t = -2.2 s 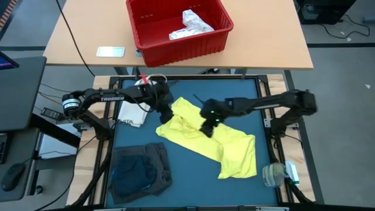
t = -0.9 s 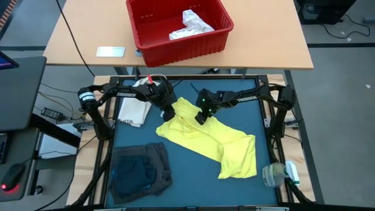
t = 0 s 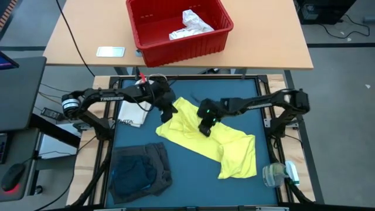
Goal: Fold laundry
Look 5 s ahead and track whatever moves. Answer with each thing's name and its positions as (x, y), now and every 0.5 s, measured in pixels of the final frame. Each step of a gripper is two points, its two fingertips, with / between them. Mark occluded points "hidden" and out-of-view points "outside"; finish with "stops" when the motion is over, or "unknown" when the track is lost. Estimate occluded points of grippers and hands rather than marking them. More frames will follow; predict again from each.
robot's left gripper: (178, 112)/(178, 112) (178, 118)/(178, 118) (177, 117)/(177, 117) (178, 119)/(178, 124) (176, 116)/(177, 121) (174, 120)/(175, 125) (178, 116)/(178, 116) (178, 114)/(178, 114) (178, 113)/(178, 113) (181, 106)/(181, 106) (180, 97)/(180, 97)
robot's right gripper: (198, 129)/(198, 129) (203, 122)/(203, 122) (213, 101)/(214, 101) (202, 116)/(206, 113) (202, 123)/(206, 120) (202, 124)/(206, 120) (199, 136)/(201, 131) (194, 139)/(195, 134) (193, 131)/(193, 130) (194, 129)/(194, 128) (193, 122)/(198, 112)

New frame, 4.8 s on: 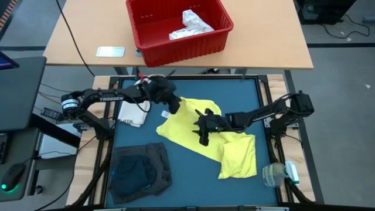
robot's left gripper: (181, 99)/(181, 99) (181, 94)/(181, 94) (181, 94)/(181, 94) (181, 100)/(181, 100) (172, 124)/(172, 124) (172, 133)/(172, 135) (176, 126)/(177, 131) (181, 123)/(182, 128) (176, 108)/(178, 112) (184, 108)/(185, 112) (177, 110)/(179, 114)
robot's right gripper: (192, 131)/(194, 124) (195, 122)/(198, 112) (199, 110)/(199, 109) (205, 114)/(205, 114) (199, 140)/(199, 140) (199, 147)/(199, 146) (198, 146)/(198, 145) (197, 143)/(198, 141) (205, 142)/(208, 138) (202, 141)/(205, 138) (202, 140)/(205, 138)

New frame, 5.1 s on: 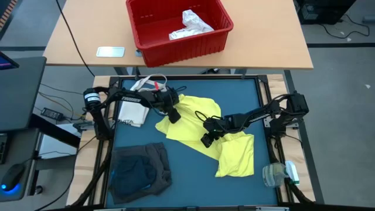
yellow t-shirt: (208, 134) (207, 133) (207, 133) (207, 134) (206, 137) (206, 138) (208, 130) (210, 124) (210, 128) (211, 133) (211, 134)
robot's left gripper: (173, 108)/(176, 112) (173, 95)/(176, 99) (180, 115)/(181, 120) (173, 122)/(174, 127) (170, 126)/(171, 130) (172, 120)/(173, 124) (173, 120)/(175, 123) (176, 124)/(177, 128) (174, 140)/(176, 144) (172, 108)/(175, 111) (176, 98)/(179, 101)
robot's right gripper: (203, 141)/(206, 138) (203, 140)/(206, 138) (200, 136)/(203, 133) (201, 140)/(204, 137) (202, 146)/(204, 143) (222, 140)/(225, 138) (223, 119)/(226, 116) (231, 133)/(233, 131) (239, 147)/(241, 145) (218, 120)/(221, 119) (207, 104)/(212, 103)

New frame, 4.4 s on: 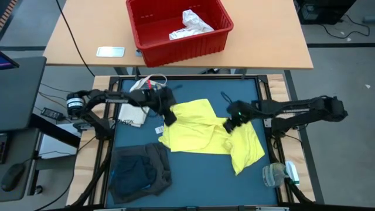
robot's left gripper: (173, 114)/(176, 118) (175, 97)/(178, 100) (176, 99)/(179, 102) (177, 98)/(180, 100) (178, 98)/(181, 100) (181, 89)/(185, 92) (187, 92)/(189, 98) (196, 98)/(198, 103) (193, 101)/(194, 105) (192, 105)/(193, 105) (190, 103)/(190, 103)
robot's right gripper: (223, 126)/(225, 125) (209, 106)/(213, 106) (203, 103)/(208, 103) (201, 101)/(201, 101) (211, 89)/(211, 89) (204, 110)/(204, 110) (209, 127)/(209, 127) (204, 126)/(204, 126) (204, 127)/(204, 127) (204, 126)/(204, 126) (206, 133)/(206, 133)

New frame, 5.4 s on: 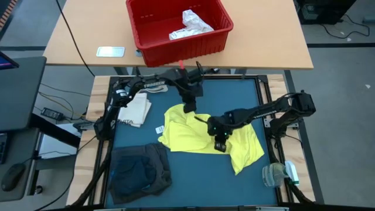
yellow t-shirt: (210, 135) (210, 135) (210, 135) (209, 130) (209, 125) (206, 121) (202, 119) (202, 119) (201, 119) (200, 119) (198, 119)
robot's left gripper: (196, 111)/(196, 111) (200, 117)/(200, 122) (202, 120)/(202, 120) (196, 89)/(196, 89) (184, 72)/(184, 72) (176, 66)/(176, 66) (170, 63)/(171, 64) (183, 94)/(184, 96) (198, 127)/(198, 127) (176, 125)/(176, 125) (170, 96)/(170, 96)
robot's right gripper: (216, 144)/(216, 144) (214, 141)/(214, 141) (213, 141)/(213, 141) (215, 110)/(215, 110) (213, 84)/(214, 84) (206, 80)/(207, 79) (218, 83)/(221, 82) (229, 127)/(231, 126) (235, 144)/(236, 142) (241, 147)/(242, 145) (218, 158)/(218, 157)

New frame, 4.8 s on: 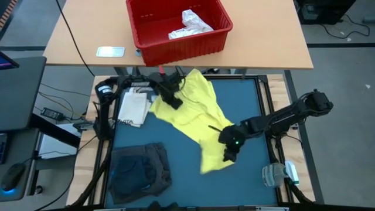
yellow t-shirt: (198, 119) (198, 119) (198, 118) (200, 117) (204, 119) (205, 120) (206, 121) (200, 129) (197, 132) stops
robot's left gripper: (172, 104)/(172, 104) (171, 99)/(171, 100) (166, 106)/(166, 106) (182, 116)/(182, 116) (200, 130)/(200, 130) (182, 120)/(182, 120) (170, 109)/(170, 109) (171, 114)/(172, 114) (188, 127)/(188, 127) (190, 156)/(190, 156) (192, 153)/(193, 153)
robot's right gripper: (223, 161)/(224, 160) (212, 144)/(212, 142) (202, 145)/(202, 138) (228, 143)/(228, 143) (260, 148)/(260, 147) (249, 148)/(250, 145) (230, 150)/(231, 149) (207, 173)/(207, 173) (217, 174)/(217, 173) (223, 192)/(223, 192) (218, 182)/(218, 182)

